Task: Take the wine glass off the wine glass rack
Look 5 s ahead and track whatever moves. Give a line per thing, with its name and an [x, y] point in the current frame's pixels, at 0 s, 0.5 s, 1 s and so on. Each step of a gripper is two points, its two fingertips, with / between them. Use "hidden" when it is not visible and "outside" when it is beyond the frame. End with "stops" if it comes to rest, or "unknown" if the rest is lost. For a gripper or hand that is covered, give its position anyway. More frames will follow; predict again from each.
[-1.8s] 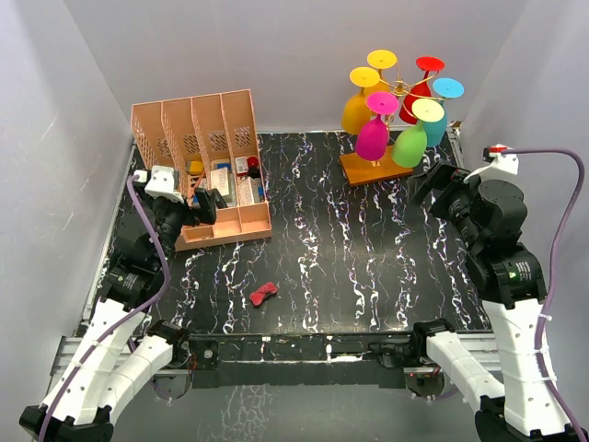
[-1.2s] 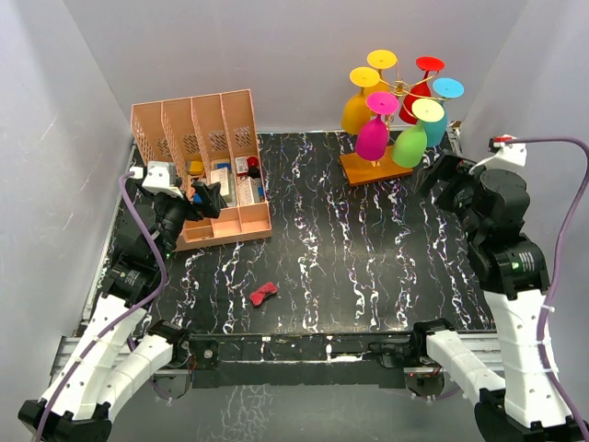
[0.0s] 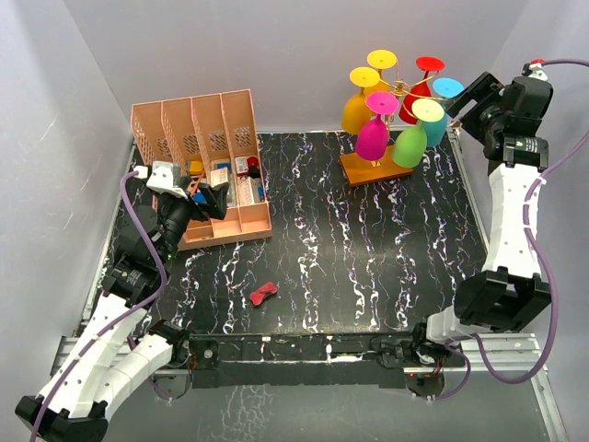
green wine glass: [415, 137] [415, 137] [414, 135] [420, 135] [427, 135] [422, 131] [420, 127] [425, 128] [446, 133] [465, 151] [456, 188]
pink wine glass: [375, 130] [375, 130] [375, 130] [377, 133] [379, 136] [380, 136] [382, 136] stops
robot's left gripper: [192, 176]/[228, 182] [192, 176]/[228, 182] [193, 176]/[229, 182] [195, 177]/[231, 183] [197, 177]/[232, 183] [197, 177]/[233, 183] [197, 177]/[233, 183] [197, 177]/[232, 183] [198, 177]/[233, 183] [201, 178]/[236, 184] [208, 179]/[242, 186]
robot's right gripper: [446, 102]/[467, 121] [432, 106]/[444, 118] [431, 109]/[438, 116] [440, 105]/[443, 107] [432, 100]/[433, 102] [434, 98]/[434, 100] [433, 93]/[433, 95] [440, 96]/[440, 97] [459, 101]/[459, 103] [478, 119]/[478, 121] [484, 173]/[484, 175]

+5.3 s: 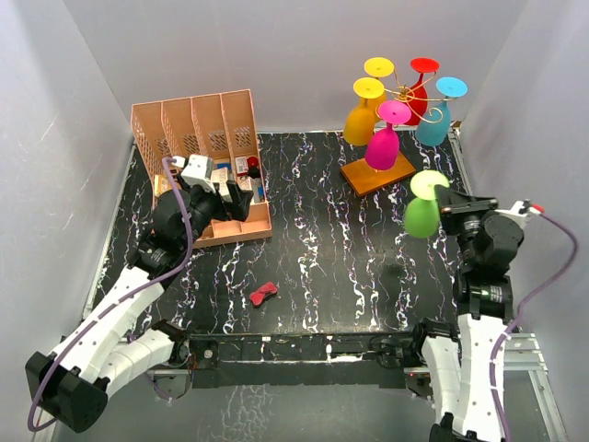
green wine glass: [424, 206] [364, 203] [342, 196] [336, 193] [338, 192] [336, 194] [329, 197] [314, 202] [298, 207] [286, 218] [279, 229]
robot's left gripper: [220, 185]/[252, 191] [244, 193]/[271, 198] [288, 198]/[291, 192] [297, 196]/[288, 192] [301, 203]/[292, 198] [302, 207]/[296, 201] [307, 205]/[304, 202] [306, 202]/[306, 202] [300, 211]/[300, 211] [290, 224]/[291, 225] [289, 226]/[290, 226]
robot's right gripper: [437, 186]/[437, 187] [392, 187]/[391, 188] [379, 176]/[377, 177] [378, 177]/[376, 178] [383, 180]/[381, 181] [377, 180]/[376, 181] [375, 182]/[373, 183] [380, 186]/[369, 197] [402, 213]/[416, 233] [411, 218]/[435, 236] [408, 221]/[433, 238]

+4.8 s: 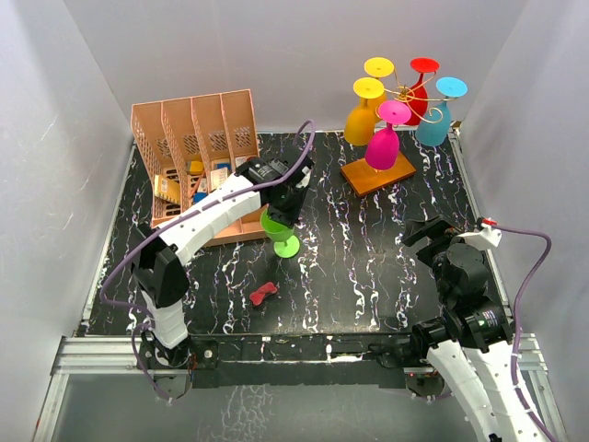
robot's left gripper: [290, 226]/[291, 226] [280, 223]/[296, 228] [258, 168]/[293, 178] [228, 157]/[267, 167] [205, 160]/[246, 167] [205, 162]/[245, 168] stops
robot's right gripper: [408, 221]/[433, 238] [408, 221]/[433, 238] [403, 223]/[427, 240] [394, 225]/[418, 243] [385, 196]/[409, 215] [387, 142]/[412, 162] [399, 106]/[422, 127] [404, 100]/[423, 121] [402, 104]/[416, 125] [399, 108]/[410, 125] [399, 112]/[407, 122]

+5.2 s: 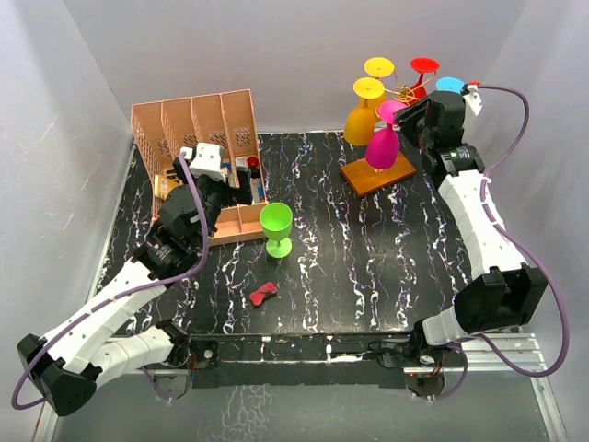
pink wine glass: [386, 138] [396, 137] [396, 133] [387, 130] [391, 127] [402, 131] [421, 177] [419, 205] [385, 214] [358, 209] [356, 186]
robot's left gripper: [209, 163]/[248, 169] [209, 163]/[249, 168] [209, 163]/[249, 168] [209, 163]/[249, 168] [209, 163]/[248, 168] [210, 164]/[249, 169] [213, 166]/[252, 171] [215, 167]/[254, 172] [235, 180]/[267, 182] [293, 188]/[307, 193] [306, 196]/[310, 201]
robot's right gripper: [400, 112]/[406, 121] [402, 109]/[405, 113] [397, 106]/[398, 108] [389, 99]/[389, 101] [391, 97]/[391, 99] [416, 104]/[416, 105] [421, 144]/[422, 145] [427, 193]/[428, 194] [407, 206]/[407, 207] [373, 191]/[372, 192] [401, 179]/[399, 179]

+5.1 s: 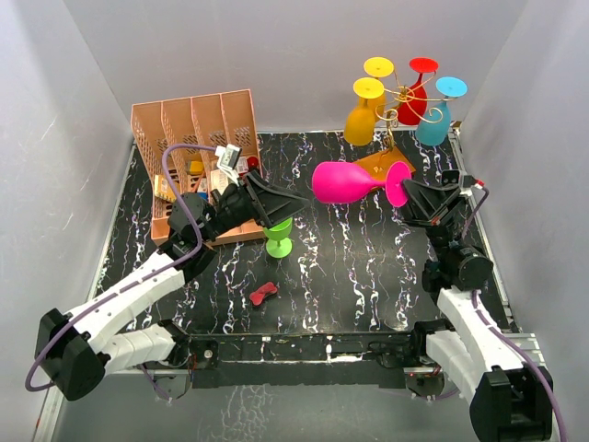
pink wine glass: [355, 183] [356, 186] [355, 190] [348, 201] [333, 215] [314, 230] [270, 246] [235, 254] [231, 248] [238, 240] [244, 235]
robot's left gripper: [307, 195]/[310, 200] [317, 198]/[314, 201] [320, 197]/[315, 200] [322, 199]/[321, 199] [322, 206]/[322, 206] [304, 225]/[304, 225] [277, 249]/[278, 249] [231, 242]/[233, 242] [241, 244]/[242, 245] [247, 236]/[249, 236] [247, 233]/[255, 234]
robot's right gripper: [403, 178]/[401, 178] [409, 182]/[407, 182] [404, 187]/[402, 187] [400, 198]/[395, 199] [396, 206]/[380, 215] [401, 217]/[409, 243] [408, 217]/[431, 241] [419, 216]/[442, 237] [415, 216]/[438, 237] stops

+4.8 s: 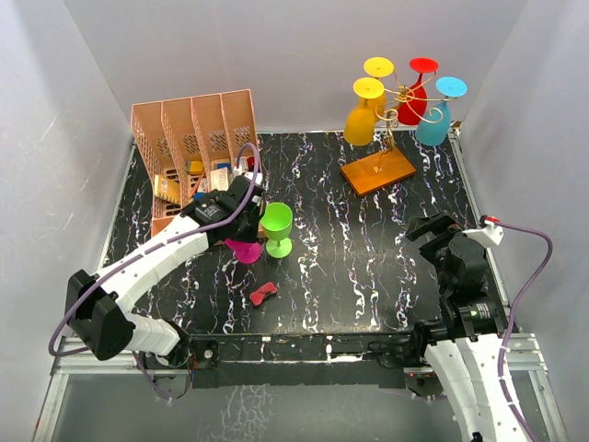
blue wine glass: [438, 114] [438, 114] [438, 114] [438, 114] [438, 114] [438, 114] [438, 114] [438, 114] [439, 114] [443, 113] [455, 110]
robot's left gripper: [249, 235]/[253, 235] [230, 230]/[252, 232] [259, 184]/[287, 187] [244, 155]/[278, 170] [235, 157]/[271, 171] stops
robot's right gripper: [413, 218]/[437, 238] [407, 219]/[432, 239] [397, 222]/[420, 241] [420, 188]/[451, 205] [439, 117]/[473, 137] [461, 81]/[490, 104] [458, 84]/[481, 106] [452, 85]/[470, 103] [454, 86]/[467, 99] [460, 87]/[465, 92] [461, 80]/[463, 82]

